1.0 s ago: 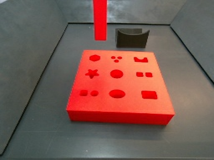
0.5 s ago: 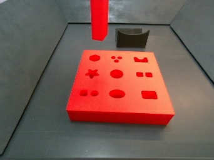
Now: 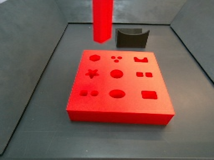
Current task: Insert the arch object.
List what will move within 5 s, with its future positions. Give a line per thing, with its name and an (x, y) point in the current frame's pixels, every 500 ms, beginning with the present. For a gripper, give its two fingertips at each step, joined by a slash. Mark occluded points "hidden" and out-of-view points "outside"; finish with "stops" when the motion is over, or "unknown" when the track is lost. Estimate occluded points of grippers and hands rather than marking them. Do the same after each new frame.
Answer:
red arch peg: (103, 11) (110, 18) (116, 17) (131, 14) (142, 19) (147, 22) (149, 23) (148, 24) (152, 26) (151, 31) (149, 34)
robot gripper: outside outside outside outside (147, 4)/(145, 1) (153, 9)/(151, 5) (155, 11)/(153, 7) (154, 12)/(152, 8) (158, 14)/(156, 10) (157, 20)/(155, 15) (156, 23)/(154, 18)

